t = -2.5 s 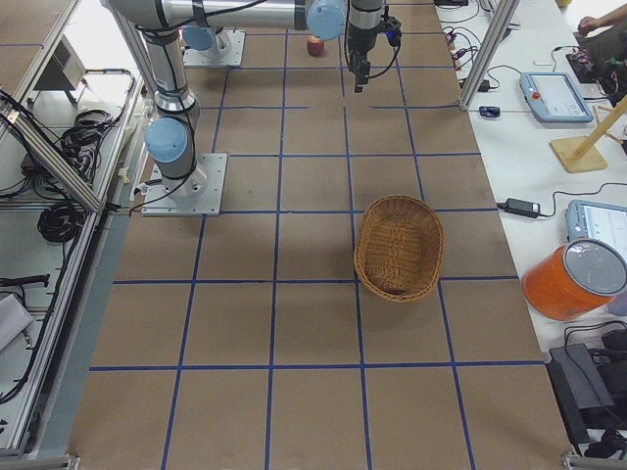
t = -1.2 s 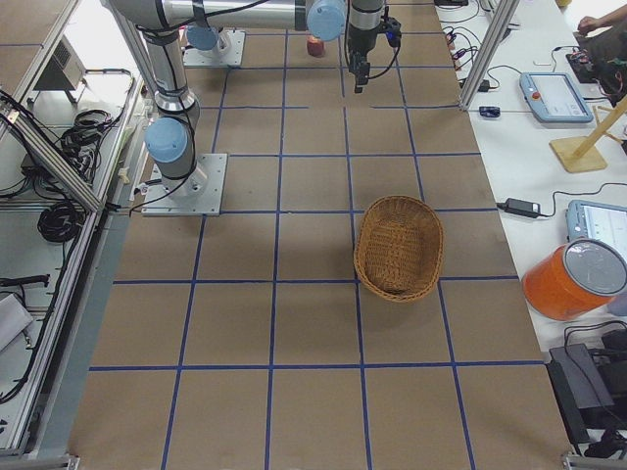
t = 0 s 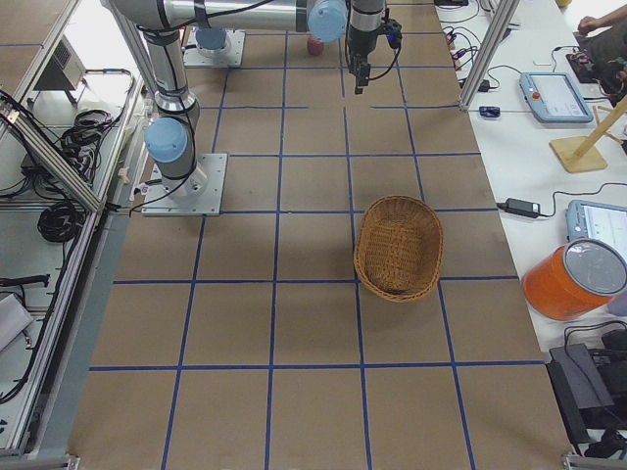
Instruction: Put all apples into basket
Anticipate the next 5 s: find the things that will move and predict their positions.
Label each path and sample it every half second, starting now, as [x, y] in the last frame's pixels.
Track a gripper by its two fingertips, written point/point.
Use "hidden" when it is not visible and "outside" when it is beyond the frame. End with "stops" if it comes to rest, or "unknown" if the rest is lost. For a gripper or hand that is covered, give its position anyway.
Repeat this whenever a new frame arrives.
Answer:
red-yellow apple: [315, 46] hidden hidden hidden hidden [347, 86] [345, 99] stops
robot's left gripper: [320, 28]/[320, 40] [316, 36]/[317, 48] [318, 36]/[319, 46] [332, 25]/[337, 33] [346, 53]/[355, 61] [342, 86]/[350, 95] [341, 83]/[350, 94] [339, 53]/[347, 65] [326, 17]/[328, 30] outside/[322, 11] outside
robot's right gripper: [353, 74]/[358, 93] [353, 74]/[358, 93] [352, 74]/[357, 93] [353, 74]/[358, 93] [353, 74]/[358, 94] [353, 75]/[358, 94] [352, 75]/[357, 94] [353, 77]/[358, 96] [351, 78]/[357, 95] [342, 73]/[346, 88] [344, 83]/[348, 97]

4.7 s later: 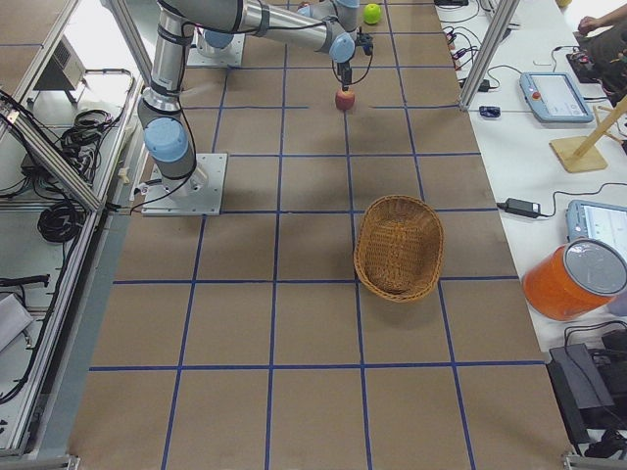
red-yellow apple: [345, 99] [345, 100] [345, 102] [353, 103] [362, 105] [372, 154] [382, 209] [390, 257] [393, 263] [396, 268] [396, 268]
dark red apple: hidden hidden [305, 14] [305, 13] [305, 13] [319, 18] [335, 25] [348, 36] [346, 71] [344, 98] hidden
robot's left gripper: outside/[322, 5] outside/[313, 1] outside/[310, 8] [311, 8]/[307, 15] [308, 11]/[305, 20] [315, 3]/[312, 10] outside/[336, 4] [347, 34]/[355, 43] [341, 83]/[350, 92] [341, 84]/[353, 95] [350, 45]/[361, 55]
robot's right gripper: [340, 75]/[344, 90] [346, 87]/[350, 101] [344, 97]/[349, 110] [349, 94]/[353, 107] [370, 110]/[378, 124] [375, 184]/[390, 200] [383, 230]/[400, 249] [384, 247]/[400, 267] [389, 248]/[408, 271] [397, 237]/[417, 260] [396, 176]/[413, 197]

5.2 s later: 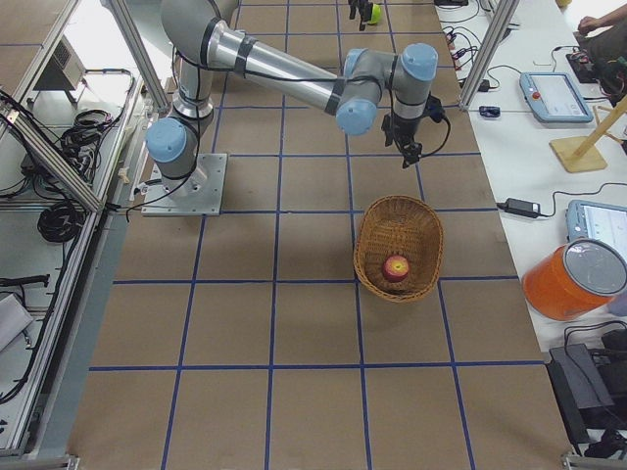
dark red apple: hidden hidden [344, 98] [345, 96] [347, 94] [356, 106] [380, 145] [384, 181] [387, 217] [390, 245] [391, 244]
green apple: [372, 14] [372, 14] [372, 14] [372, 14] [372, 14] [371, 11] [366, 2] [358, 26] [351, 51] [345, 76] [341, 98]
robot's left gripper: [353, 20]/[362, 30] outside outside/[374, 1] [375, 2]/[373, 13] [375, 9]/[373, 19] [374, 10]/[372, 19] outside/[368, 7] outside/[363, 4] [350, 34]/[358, 45] [342, 77]/[352, 87] [336, 91]/[346, 102]
robot's right gripper: [389, 146]/[404, 166] [357, 89]/[365, 108] [339, 72]/[343, 89] [339, 82]/[341, 97] [344, 92]/[343, 106] [356, 86]/[355, 100] [378, 137]/[381, 154] [385, 210]/[396, 228] [384, 234]/[396, 252] [388, 221]/[402, 244] [389, 187]/[401, 209]

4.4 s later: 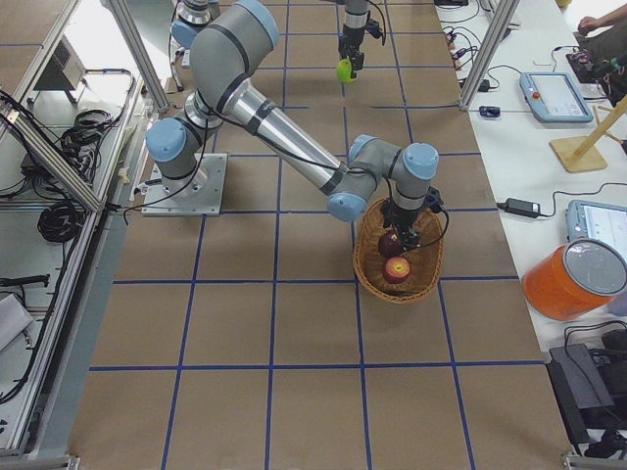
green apple: [346, 70] [342, 93] [340, 101] [340, 101] [340, 101] [340, 101] [345, 107] [363, 130] [381, 154] [395, 180] [397, 214]
robot's left gripper: [344, 69]/[353, 80] [337, 91]/[346, 102] [340, 75]/[349, 86] [328, 28]/[333, 41] outside outside stops
robot's right gripper: [387, 227]/[402, 249] [389, 194]/[402, 216] [386, 171]/[397, 193] [376, 128]/[385, 149] [353, 79]/[356, 96] [341, 84]/[341, 100] [337, 95]/[337, 110] [351, 94]/[351, 109] [382, 115]/[385, 132] [387, 180]/[399, 199] [388, 210]/[402, 229]

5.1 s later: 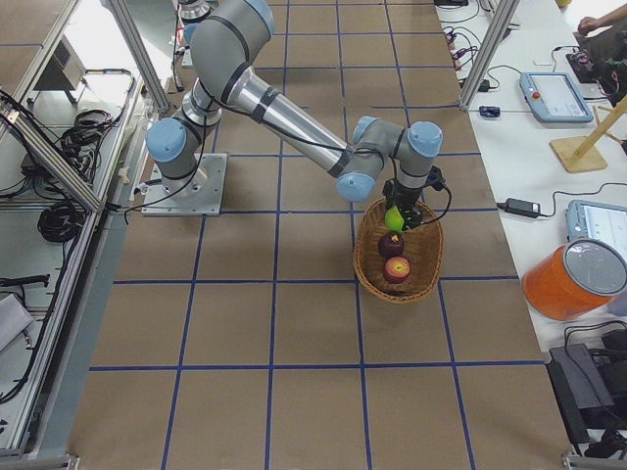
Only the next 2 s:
robot's right gripper: [388, 210]/[403, 229] [393, 187]/[408, 209] [363, 92]/[374, 112] [330, 74]/[339, 95] [336, 77]/[341, 97]

